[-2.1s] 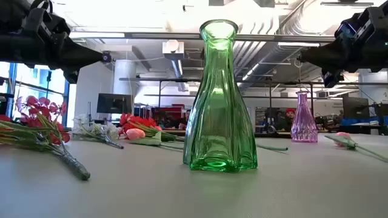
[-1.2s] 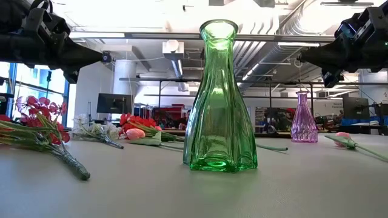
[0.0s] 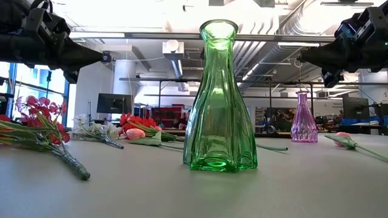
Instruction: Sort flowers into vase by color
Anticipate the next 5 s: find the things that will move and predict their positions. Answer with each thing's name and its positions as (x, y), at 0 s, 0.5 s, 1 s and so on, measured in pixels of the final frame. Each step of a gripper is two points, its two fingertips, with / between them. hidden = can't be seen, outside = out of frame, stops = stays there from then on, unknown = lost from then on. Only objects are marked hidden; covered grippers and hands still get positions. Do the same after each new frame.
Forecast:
robot's left gripper: (103, 58)/(103, 58) (103, 58)/(103, 58) (103, 58)/(103, 58) (106, 56)/(106, 56) (111, 65)/(112, 63) (118, 73)/(119, 70) (117, 87)/(119, 85) (122, 65)/(123, 61) (130, 63)/(132, 58) (128, 63)/(130, 59) (129, 68)/(132, 65)
robot's right gripper: (301, 57)/(301, 57) (301, 57)/(301, 57) (301, 57)/(301, 57) (297, 63)/(297, 63) (291, 75)/(292, 80) (270, 79)/(276, 85) (240, 98)/(246, 99) (197, 100)/(202, 104) (183, 107)/(188, 111) (183, 131)/(188, 132) (197, 126)/(202, 128)

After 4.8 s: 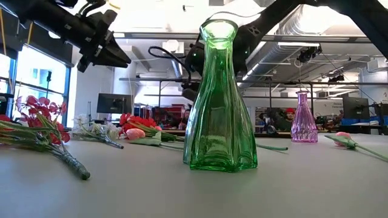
red flower bunch: (150, 129) (150, 129) (150, 129) (150, 129) (150, 129) (150, 129) (151, 117) (153, 89) (157, 58) (171, 24) (175, 12)
robot's left gripper: (128, 66)/(131, 63) (133, 63)/(135, 60) (134, 63)/(137, 60) (133, 65)/(135, 61) (125, 75)/(127, 72) (118, 82)/(121, 79) (118, 82)/(121, 79) (123, 77)/(126, 72) (137, 55)/(139, 51) (148, 5)/outside outside
robot's right gripper: (191, 135)/(196, 137) (196, 82)/(201, 85) (186, 58)/(191, 65) (180, 75)/(185, 81) (168, 102)/(175, 106) (170, 127)/(177, 129) (174, 142)/(180, 143) (178, 134)/(179, 135) (172, 55)/(172, 55) outside outside

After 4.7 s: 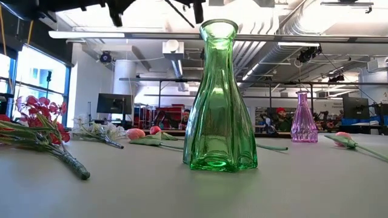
red flower bunch: (177, 10) (174, 13) (181, 16) (205, 15) (215, 19) (211, 35) (216, 45) (221, 52) (221, 53) (221, 53) (218, 51)
robot's left gripper: outside outside outside outside outside outside outside outside (152, 15)/outside (117, 54)/(132, 41) (65, 88)/(90, 78)
robot's right gripper: outside outside/(160, 2) (208, 3)/(214, 14) (246, 16)/(251, 24) (253, 14)/(257, 22) (254, 11)/(258, 20) (255, 9)/(259, 19) (262, 10)/(267, 20) (280, 24)/(285, 31) (287, 28)/(291, 35) (288, 33)/(293, 38)

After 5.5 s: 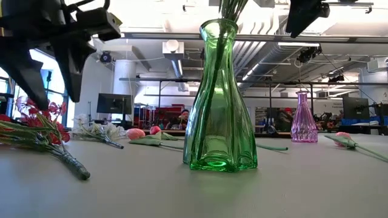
crimson flower bunch: (39, 132) (40, 133) (55, 134) (88, 133) (135, 51) (160, 11) hidden (215, 9) (217, 32) (216, 45) (213, 56)
white flower bunch: (96, 132) (96, 132) (100, 132) (108, 133) stops
robot's left gripper: (47, 110)/(74, 105) (22, 141)/(51, 141) (53, 145)/(75, 144) (79, 137)/(80, 137) (132, 44)/(132, 44) outside outside outside outside outside outside
robot's right gripper: (289, 33)/(293, 38) (291, 34)/(295, 39) (292, 34)/(295, 38) (292, 33)/(296, 38) (283, 25)/(288, 30) (281, 25)/(287, 31) (284, 22)/(290, 29) (288, 15)/(295, 23) (291, 12)/(297, 21) (295, 14)/(303, 22) (306, 11)/(318, 20)

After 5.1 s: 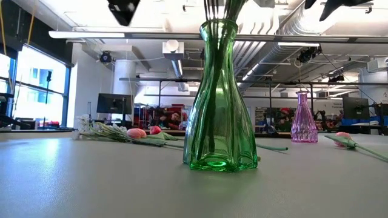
pink tulip: (353, 145) (353, 145) (353, 145) (353, 145) (354, 145) (354, 145) (343, 132) (304, 72) (267, 11) hidden (230, 8)
robot's left gripper: outside outside (113, 46)/(119, 34) (109, 48)/(114, 36) (107, 52)/(113, 41) (107, 53)/(115, 41) (108, 53)/(116, 41) (110, 50)/(116, 38) (114, 44)/(119, 31) (112, 42)/(116, 28) (110, 40)/(114, 25)
robot's right gripper: (309, 10)/(322, 21) (313, 17)/(336, 28) (318, 40)/(344, 45) (329, 92)/(356, 95) (341, 130)/(370, 132) (333, 146)/(355, 148) (330, 144)/(331, 144) (273, 60)/(273, 60) outside outside outside

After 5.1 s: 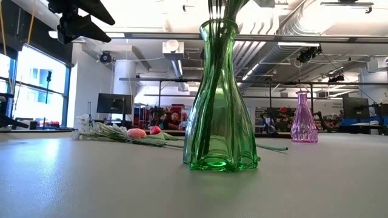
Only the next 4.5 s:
pink tulip: (230, 8) (226, 24) (227, 27) (222, 20) (220, 36) (218, 49) (217, 53) (217, 58) stops

